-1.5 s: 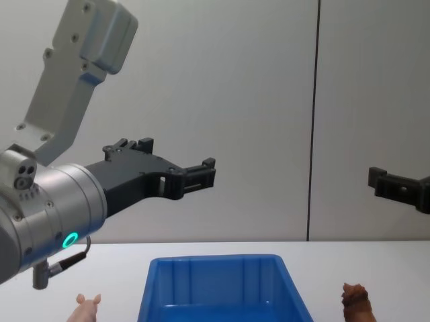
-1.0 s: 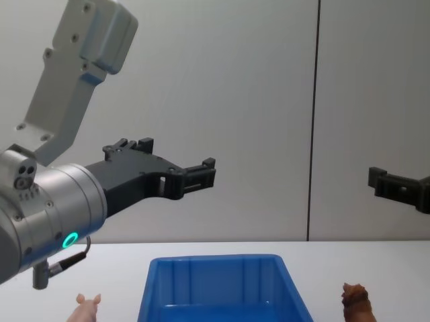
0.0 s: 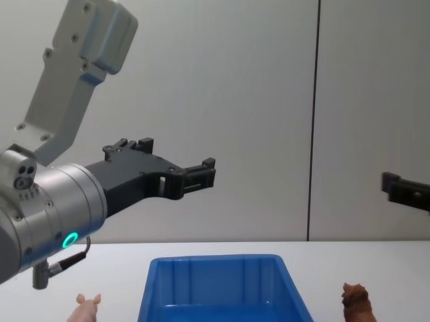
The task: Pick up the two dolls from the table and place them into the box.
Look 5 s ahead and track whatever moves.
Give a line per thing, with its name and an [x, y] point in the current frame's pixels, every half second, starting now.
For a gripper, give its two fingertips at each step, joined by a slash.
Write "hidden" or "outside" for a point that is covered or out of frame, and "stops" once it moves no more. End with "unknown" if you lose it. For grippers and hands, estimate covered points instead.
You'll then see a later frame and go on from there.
blue toy duck: hidden hidden hidden hidden hidden hidden hidden hidden hidden [404, 280] [377, 217]
right gripper: [386, 182]/[429, 164] outside outside outside outside outside outside outside outside [385, 273]/[407, 267] [360, 208]/[382, 202]

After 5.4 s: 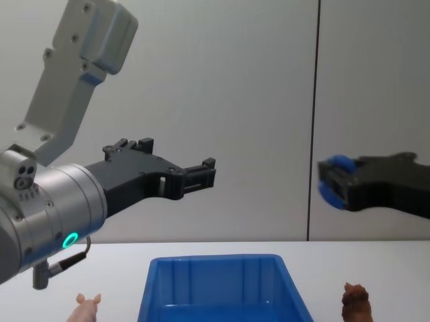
blue toy duck: [339, 182] [270, 187] [236, 231] [203, 275] [176, 308] stops
right gripper: [322, 172]/[345, 167] [251, 176]/[275, 171] [218, 197]/[252, 184] [185, 218]/[229, 197] [184, 227]/[235, 201] [274, 199]/[322, 178] [338, 217]/[385, 196] [383, 266]/[429, 241] [367, 284]/[421, 261] [354, 300]/[410, 278] [343, 315]/[398, 294]

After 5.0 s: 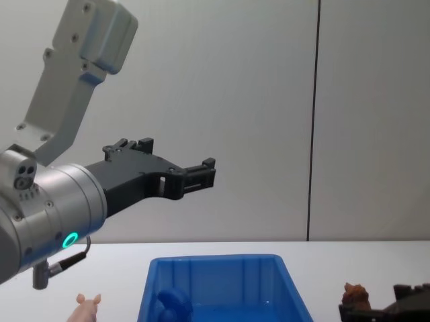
brown toy lion: [358, 318] [358, 318] [358, 318] [355, 318] [352, 310] [353, 271] [336, 212] [300, 173] [259, 210] [217, 283] [220, 321]
right gripper: [343, 315]/[398, 294] [343, 320]/[390, 314] outside outside outside [347, 281]/[368, 276] [330, 238]/[350, 233] [294, 200]/[315, 194] [266, 212]/[290, 203] [246, 243]/[275, 231] [235, 258]/[273, 241]

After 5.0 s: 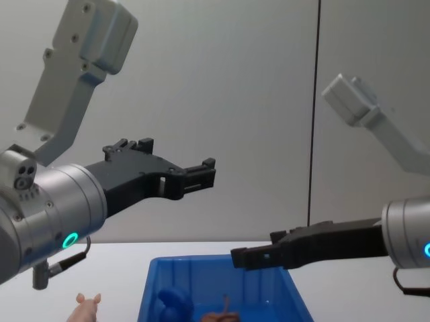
pink toy pig: [82, 320] [82, 320] [82, 320] [82, 320] [82, 320] [82, 320] [82, 320] [82, 320] [81, 319] [81, 317] [86, 289]
left gripper: [210, 171]/[148, 149] [210, 171]/[148, 149] [210, 172]/[148, 150] [187, 184]/[124, 164] [138, 220]/[74, 205] [123, 264]/[62, 254] [118, 286]/[59, 279] [113, 309]/[56, 304] [105, 321]/[59, 321] [100, 321]/[70, 321] [106, 295]/[79, 292]
right gripper: [235, 258]/[273, 241] [288, 202]/[329, 190] [362, 164]/[399, 156] [416, 148]/[429, 142] outside outside outside outside outside outside outside

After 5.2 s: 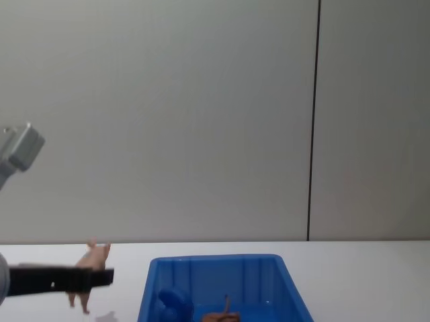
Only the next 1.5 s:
pink toy pig: [89, 271] [129, 218] [173, 197] [210, 258]
left gripper: [110, 276]/[83, 274] [149, 224]/[122, 223] [193, 203]/[165, 202] [225, 224]/[188, 222]

